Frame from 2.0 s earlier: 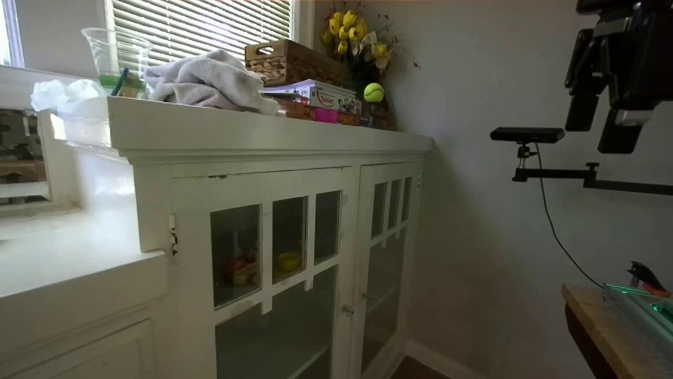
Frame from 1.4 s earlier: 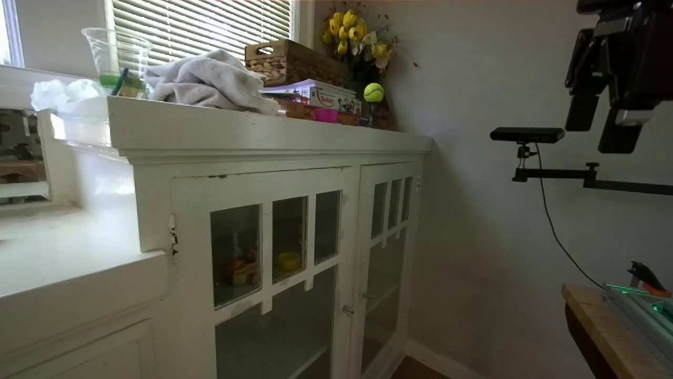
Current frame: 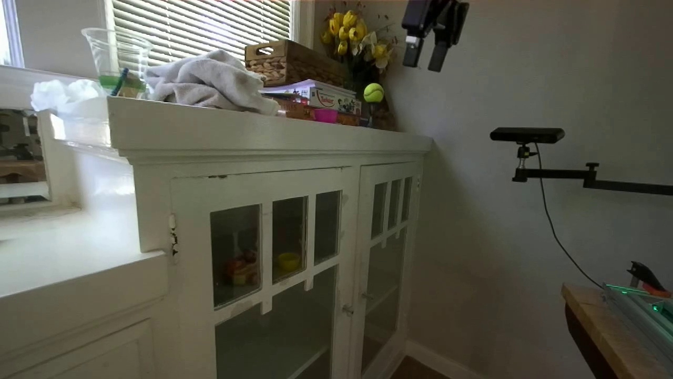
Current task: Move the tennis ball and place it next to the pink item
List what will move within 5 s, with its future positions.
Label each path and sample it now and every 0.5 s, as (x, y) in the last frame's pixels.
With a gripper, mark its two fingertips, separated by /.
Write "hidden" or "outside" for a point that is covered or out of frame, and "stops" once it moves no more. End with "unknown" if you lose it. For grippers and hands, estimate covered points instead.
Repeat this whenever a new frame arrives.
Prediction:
gripper: (432, 72)/(409, 68) (390, 58)/(360, 53) (382, 61)/(349, 60) (381, 61)/(348, 60) (391, 65)/(360, 64) (393, 74)/(364, 71) (392, 78)/(365, 76) (390, 89)/(364, 86) (389, 92)/(363, 89) (389, 94)/(362, 90) (383, 96)/(365, 94)

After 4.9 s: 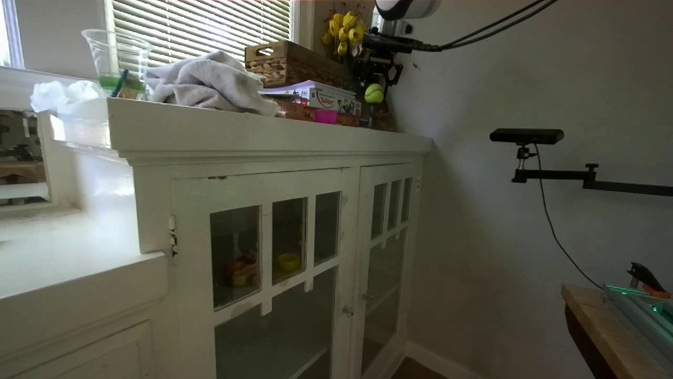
yellow-green tennis ball: (374, 94) (372, 86) (366, 75) (357, 80) (357, 103) (353, 114) (349, 115) (343, 115) stops
gripper: (384, 97)/(365, 94) (383, 90)/(364, 87) (375, 74)/(356, 71) (366, 83)/(346, 80) (368, 107)/(348, 106) (362, 118)/(342, 116) (358, 118)/(338, 114) (362, 111)/(333, 105) (367, 94)/(338, 88) (411, 50)/(381, 49) (425, 37)/(396, 36)

